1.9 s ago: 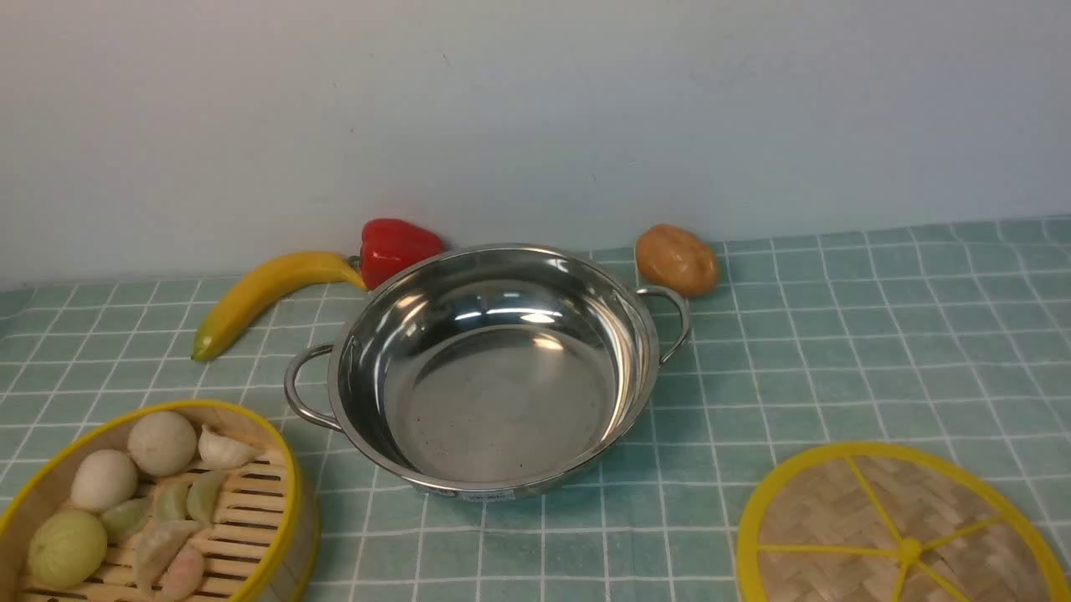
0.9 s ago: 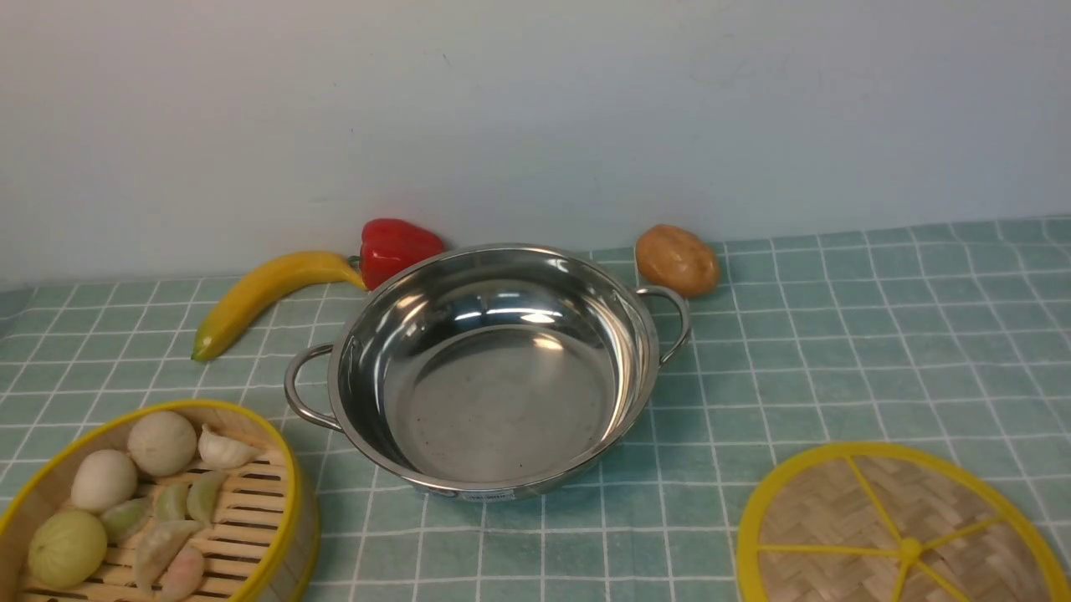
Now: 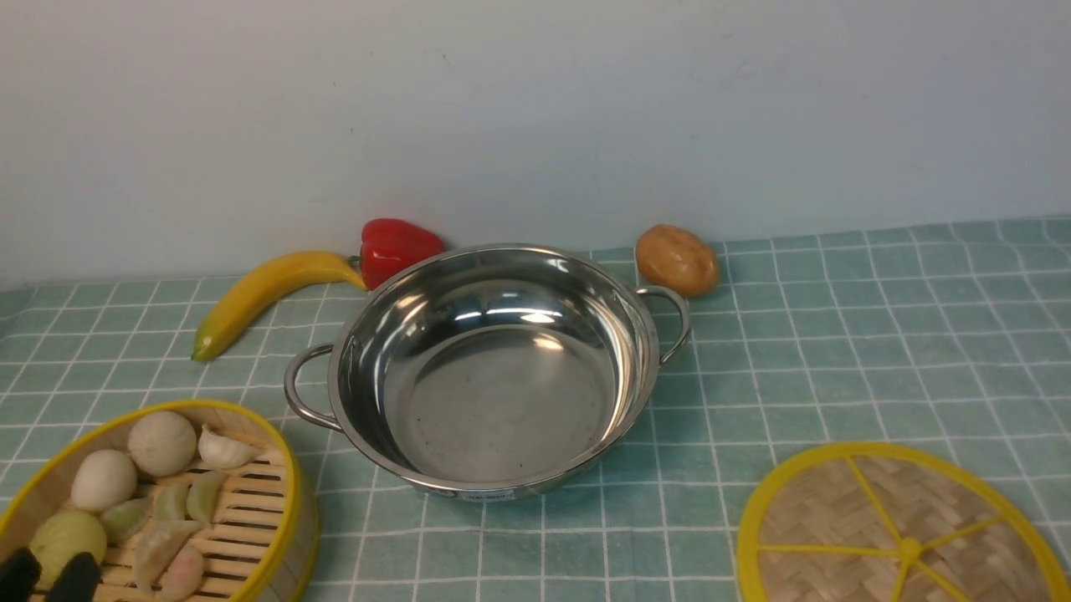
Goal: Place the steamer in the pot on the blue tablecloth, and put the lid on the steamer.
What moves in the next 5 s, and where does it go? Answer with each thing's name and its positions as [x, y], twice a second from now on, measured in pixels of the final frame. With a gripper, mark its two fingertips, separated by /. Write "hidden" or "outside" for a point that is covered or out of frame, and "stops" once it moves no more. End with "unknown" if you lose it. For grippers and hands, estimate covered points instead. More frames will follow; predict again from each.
bamboo steamer with buns and dumplings: [154, 523] [154, 523] [154, 523] [154, 523] [154, 523] [154, 523] [149, 526] [104, 517] [151, 393] [432, 273] [480, 333]
robot's left gripper: [42, 574]/[96, 580] [42, 553]/[78, 546] [55, 546]/[106, 559] outside [243, 545]/[277, 552] [263, 587]/[295, 593] [275, 599]/[282, 600] outside [194, 424]/[201, 427] [480, 369]/[483, 375] [513, 425]/[515, 431]

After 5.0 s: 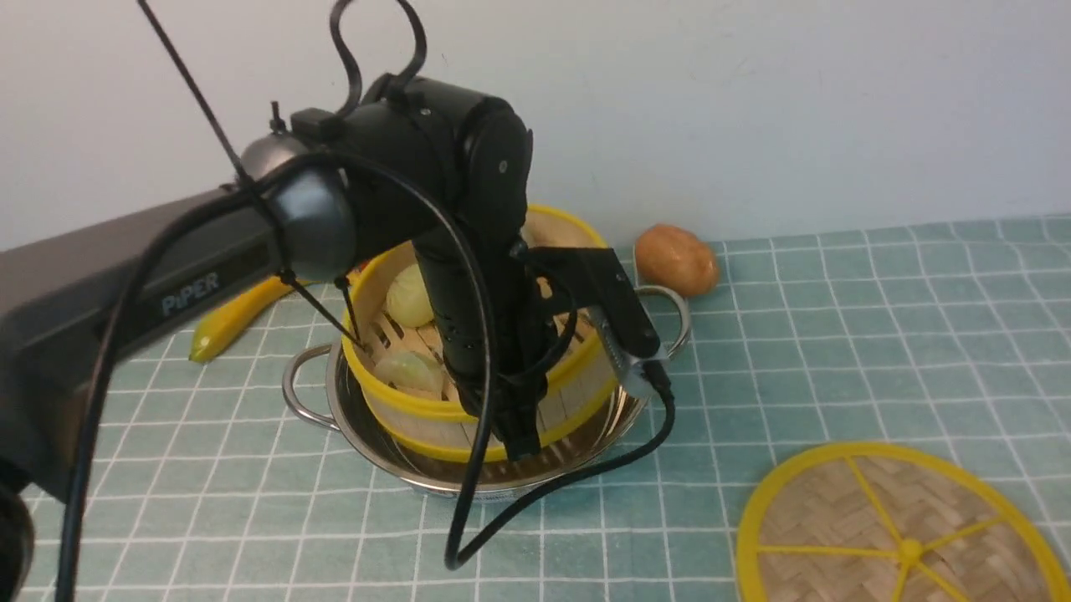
bamboo steamer with buns and dumplings: [480, 333] [490, 363] [495, 370] stops
robot's left gripper: [513, 425]/[515, 431] [526, 445]/[527, 451] [523, 431]/[533, 454] [528, 371]/[559, 422] [521, 176]/[533, 185] [488, 99]/[488, 99] [168, 216]/[170, 216] [82, 582]/[90, 583] outside outside outside

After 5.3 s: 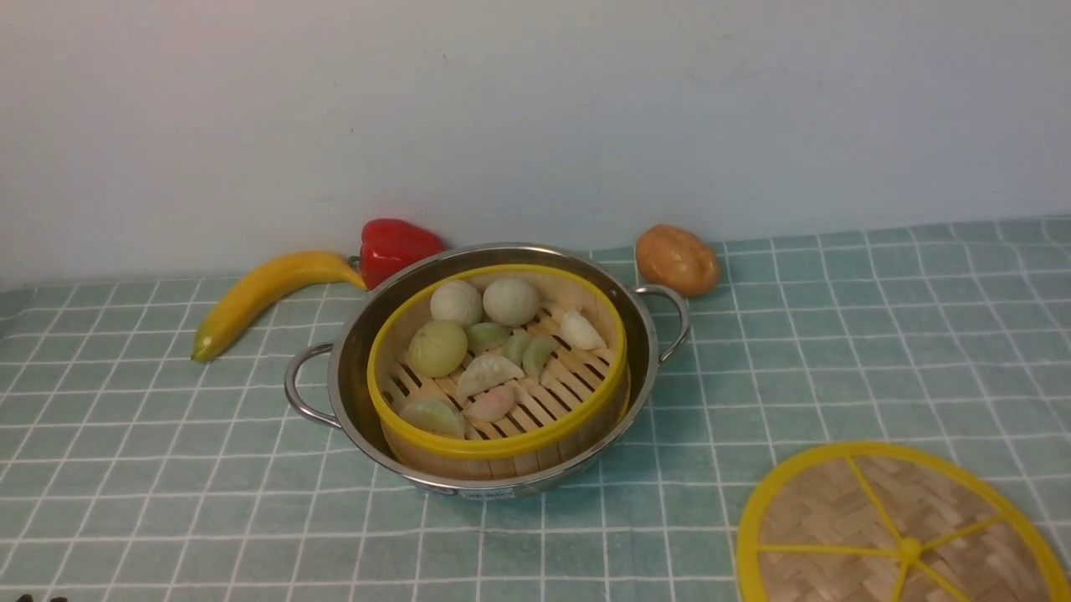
woven lid with yellow rim: [907, 557] [907, 557] [907, 557] [907, 557] [907, 557] [910, 558] [909, 493] [757, 349] [518, 295] [494, 305] [498, 302]
robot's right gripper: outside outside outside [1010, 513]/[1042, 503] [897, 517]/[925, 501] [906, 559]/[935, 543] [922, 553]/[942, 543] [783, 259]/[801, 247] [533, 305]/[546, 289] [514, 295]/[526, 279] [516, 281]/[529, 265]

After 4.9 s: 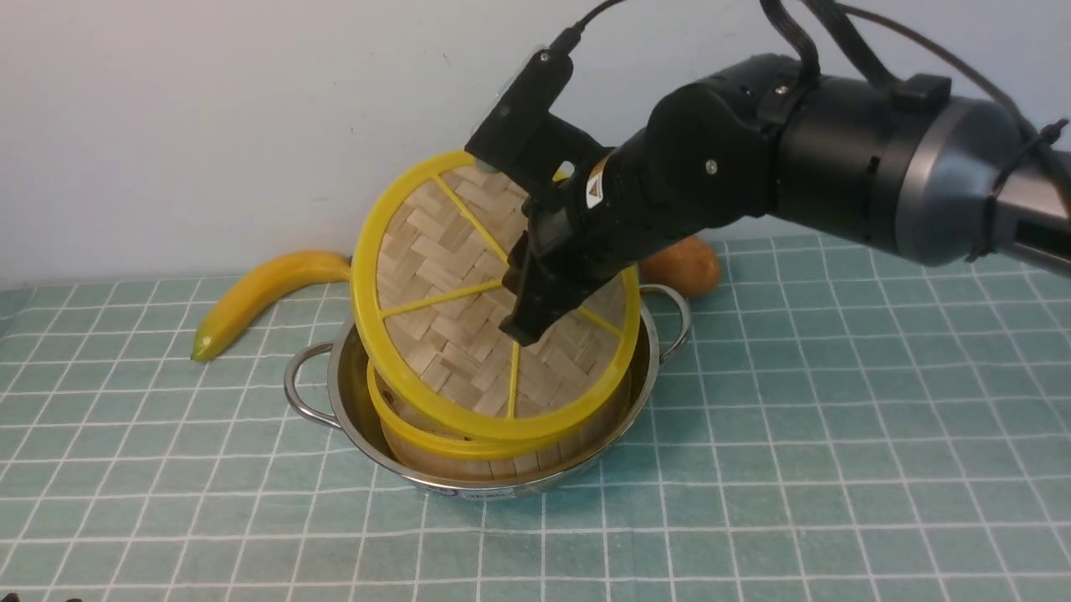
woven lid with yellow rim: [497, 298] [499, 311] [499, 315] [500, 317] [494, 314] [481, 320] [480, 307] [484, 301] [486, 316] [492, 341] [492, 341]
robot's right gripper: [518, 283]/[530, 267] [512, 295]/[524, 279] [508, 292]/[519, 275] [505, 288]/[515, 271] [497, 290]/[507, 273] [485, 304]/[495, 286] [483, 282]/[493, 264] [487, 280]/[496, 261] [485, 291]/[495, 274] [487, 307]/[495, 290] [489, 303]/[497, 286]

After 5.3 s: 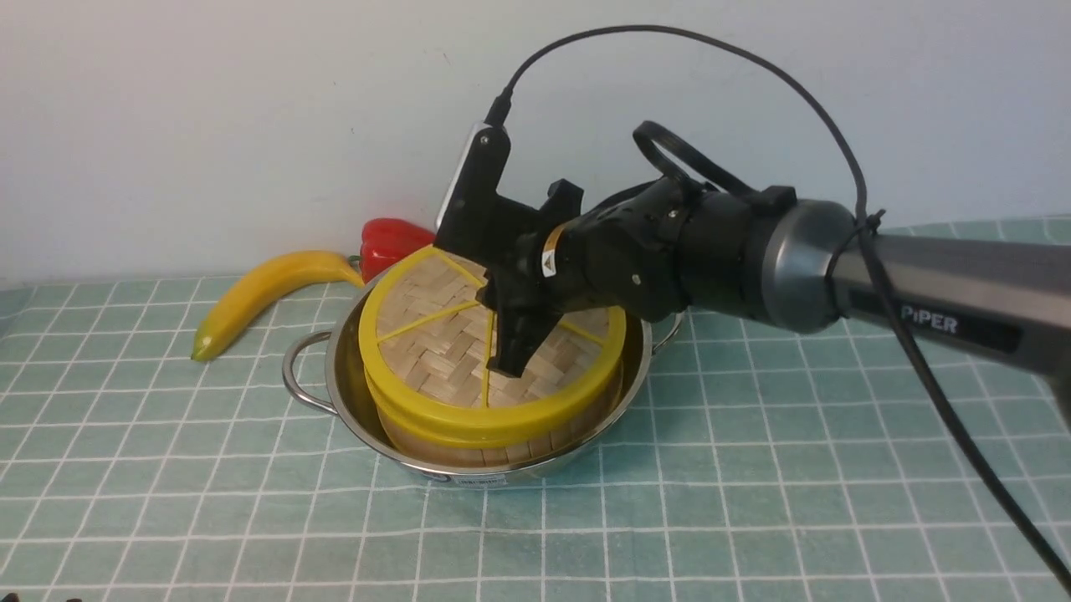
robot's right gripper: [490, 296]/[496, 280] [487, 297]/[493, 282] [484, 293]/[484, 291] [489, 296]/[490, 295] [501, 307]/[502, 305] [479, 268]/[486, 253] [463, 289]/[482, 254] [459, 300]/[476, 277] [463, 300]/[474, 285] stops

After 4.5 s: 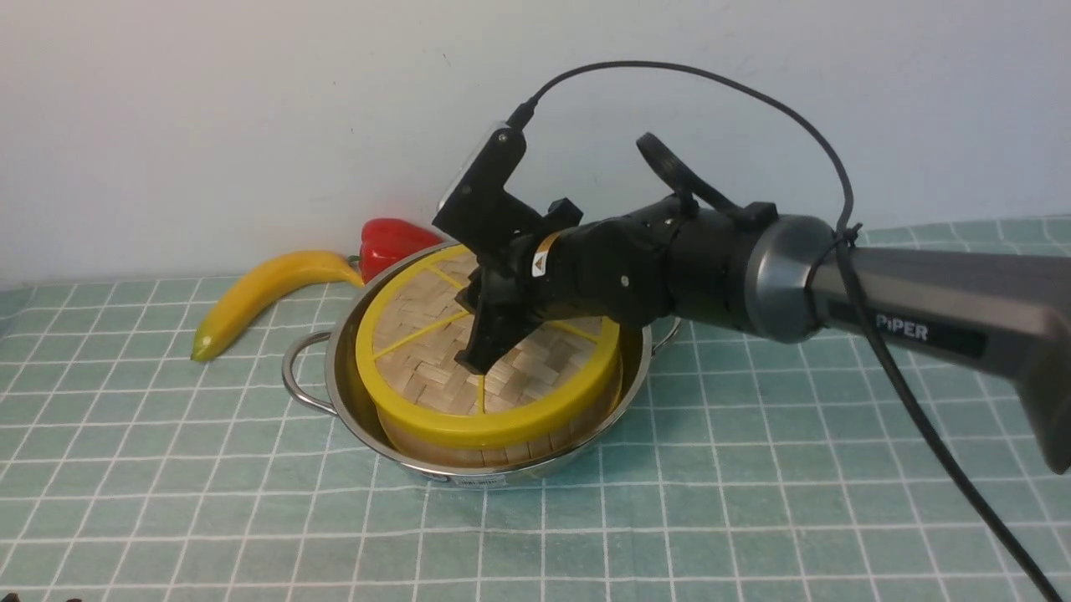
robot's right gripper: [467, 305]/[478, 289] [467, 304]/[478, 288] [451, 264]/[485, 214] [483, 76]/[483, 76] outside [887, 10]/[891, 7] outside outside outside outside outside

